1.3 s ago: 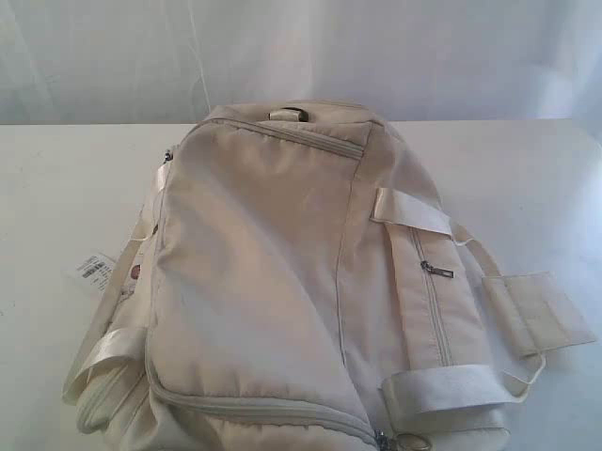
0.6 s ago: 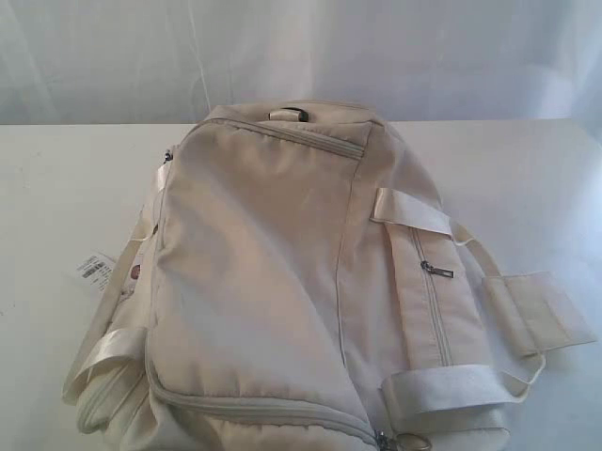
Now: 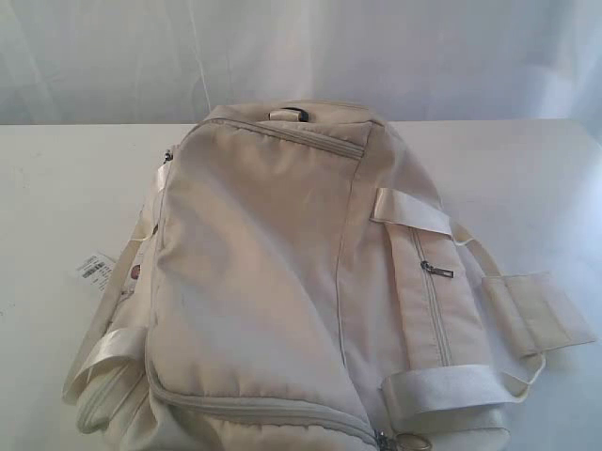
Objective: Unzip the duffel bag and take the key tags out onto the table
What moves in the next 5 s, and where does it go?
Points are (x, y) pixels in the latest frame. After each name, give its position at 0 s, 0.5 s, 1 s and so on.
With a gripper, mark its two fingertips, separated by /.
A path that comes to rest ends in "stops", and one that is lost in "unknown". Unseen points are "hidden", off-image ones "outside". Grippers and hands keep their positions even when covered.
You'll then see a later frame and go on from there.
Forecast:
robot's left gripper: outside outside outside outside outside outside outside outside outside (21, 74)/(23, 74) (75, 88)/(101, 89)
robot's right gripper: outside outside outside outside outside outside (584, 281)/(584, 281) (536, 259)/(536, 259) (433, 324)/(433, 324) (398, 327)/(410, 300) (324, 412)/(345, 340)

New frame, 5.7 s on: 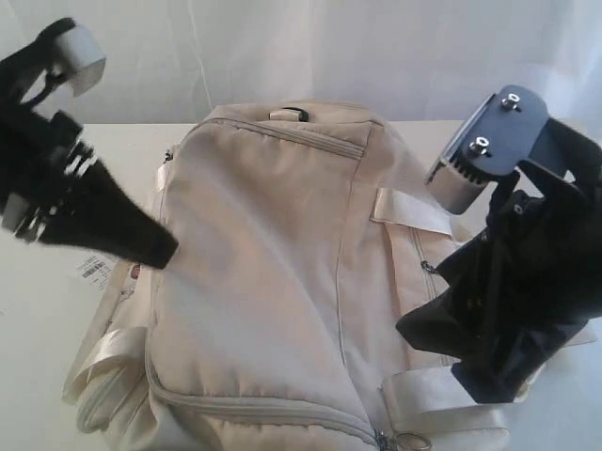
cream duffel bag: (292, 291) (292, 291) (292, 291) (287, 293) (236, 291) (218, 292) (222, 294) (249, 299) (275, 303) stops
robot's left gripper: (47, 253)/(75, 252) (67, 439)/outside (64, 429)/outside (103, 435)/(110, 444) outside outside outside outside outside outside outside
robot's right gripper: (402, 341)/(440, 284) (401, 337)/(440, 282) (389, 301)/(432, 250) (390, 304)/(433, 254) (382, 277)/(431, 237) (325, 151)/(381, 117) (326, 184)/(346, 167) (375, 171)/(380, 168) (470, 208)/(476, 205) (463, 199)/(507, 179) (225, 217)/(264, 176)

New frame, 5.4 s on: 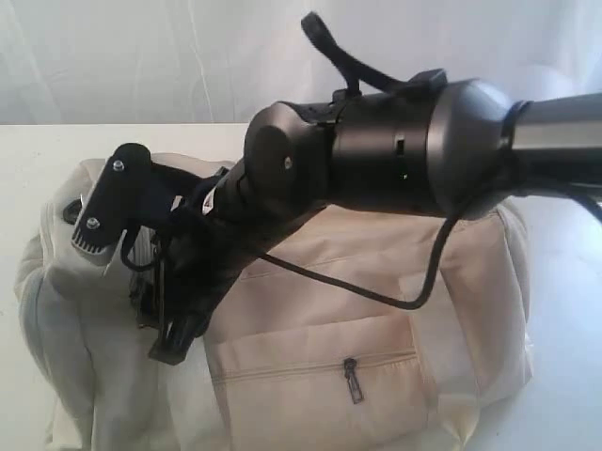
robot's right gripper: (145, 324)/(172, 260) (151, 338)/(176, 277) (161, 335)/(175, 302) (151, 310)/(166, 275) (139, 277)/(158, 244) (171, 291)/(184, 252) (152, 250)/(168, 212) (122, 219)/(139, 184) (125, 170)/(141, 140) (136, 152)/(152, 127) (151, 169)/(169, 147)

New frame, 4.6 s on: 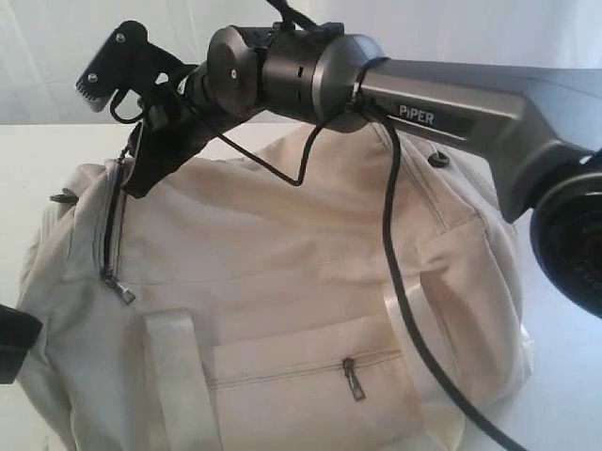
robot's right gripper: (143, 156)/(159, 132) (159, 174)/(176, 152) (162, 200)/(180, 181) (174, 160)/(206, 147) (164, 162)/(190, 184) (130, 212)/(159, 229) (139, 216)/(153, 223) (155, 210)/(156, 211) (158, 196)/(158, 197) (139, 206)/(140, 207) (131, 200)/(132, 200)

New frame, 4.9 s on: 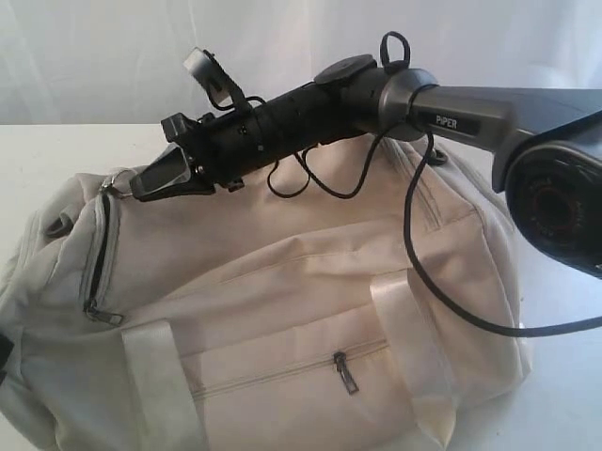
robot's right gripper: (130, 195)/(131, 195) (130, 201)/(134, 203) (129, 201)/(135, 204) (125, 180)/(125, 180) (141, 180)/(142, 180) (136, 177)/(137, 177) (135, 144)/(136, 143) (139, 128)/(140, 128) (161, 138)/(162, 138) (192, 150)/(192, 150) (244, 158)/(245, 158)

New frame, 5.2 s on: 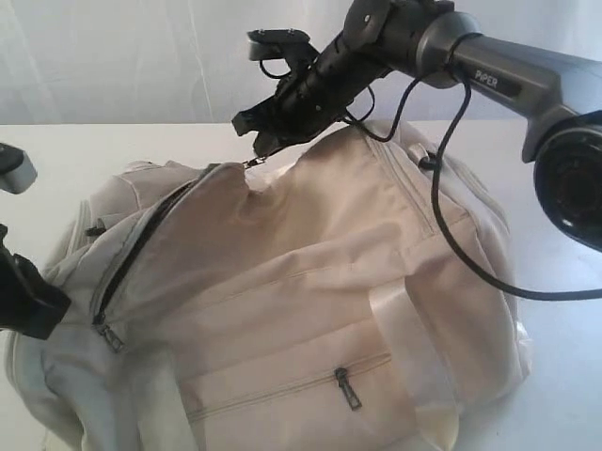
robot's left gripper: outside outside outside/(36, 130) (70, 153)/(81, 152) (23, 158)/(28, 159) outside outside outside outside/(7, 186) (114, 51)/(169, 74) (203, 40)/(243, 65)
robot's right gripper: (260, 154)/(261, 154) (245, 143)/(246, 143) (220, 132)/(221, 132) (220, 132)/(221, 132) (228, 130)/(228, 130) (309, 106)/(309, 106) (370, 87)/(370, 87) (387, 82)/(388, 82) (396, 89)/(397, 89) (393, 82)/(394, 82) (392, 84)/(393, 84)

